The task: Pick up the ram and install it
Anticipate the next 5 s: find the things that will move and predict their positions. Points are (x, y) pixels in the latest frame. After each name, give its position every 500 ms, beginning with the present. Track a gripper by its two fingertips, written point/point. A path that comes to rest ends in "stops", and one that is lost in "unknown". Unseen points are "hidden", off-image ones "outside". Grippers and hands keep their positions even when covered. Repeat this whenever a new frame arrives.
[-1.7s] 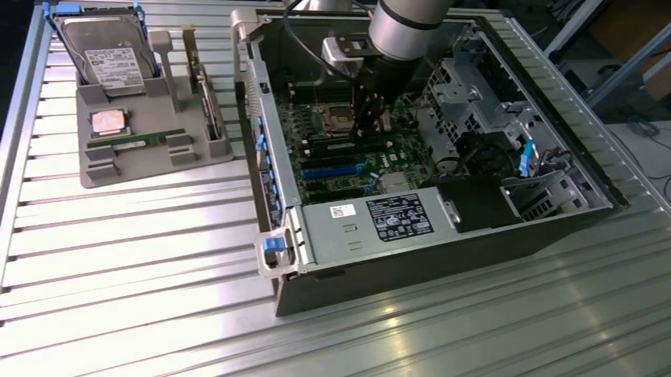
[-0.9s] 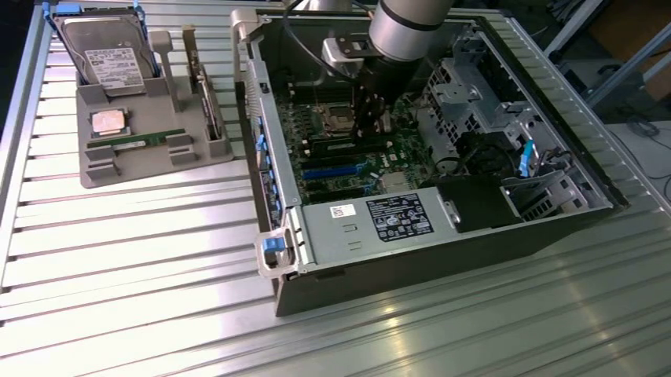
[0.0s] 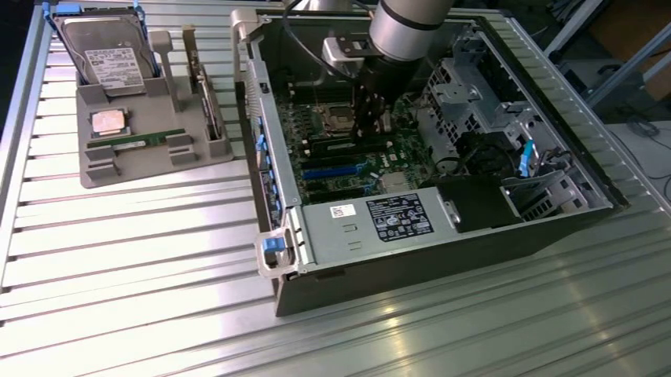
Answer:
black robot gripper: (354, 143)/(353, 139) (354, 143)/(353, 139) (354, 144)/(353, 139) (354, 144)/(353, 140) (354, 144)/(353, 140) (354, 144)/(353, 140) (354, 145)/(353, 140) (358, 145)/(352, 128) (361, 136)/(355, 119) (376, 130)/(369, 116) (393, 126)/(386, 114)

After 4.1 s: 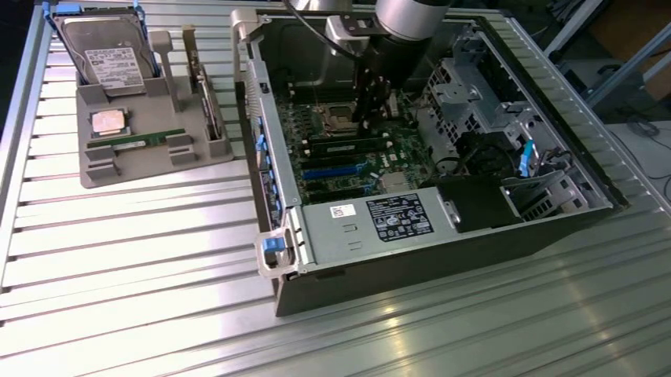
black robot gripper: (362, 134)/(355, 117) (379, 129)/(372, 116) (396, 125)/(389, 114) (414, 120)/(407, 113) (431, 115)/(424, 111) (429, 116)/(423, 112) (428, 116)/(422, 113) (427, 117)/(422, 114) (419, 122)/(416, 119) (405, 130)/(402, 127) (392, 136)/(390, 133)

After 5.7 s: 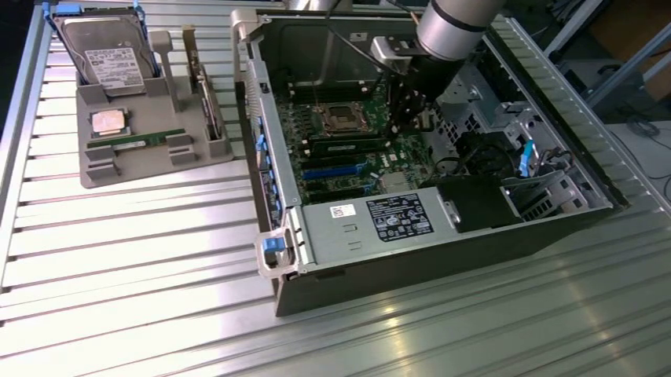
black robot gripper: (389, 140)/(387, 137) (373, 138)/(371, 135) (358, 138)/(356, 135) (340, 140)/(339, 137) (324, 143)/(323, 140) (326, 142)/(325, 139) (343, 140)/(342, 137) (370, 138)/(368, 135) (396, 136)/(394, 133) (407, 128)/(404, 125) (416, 115)/(413, 112)

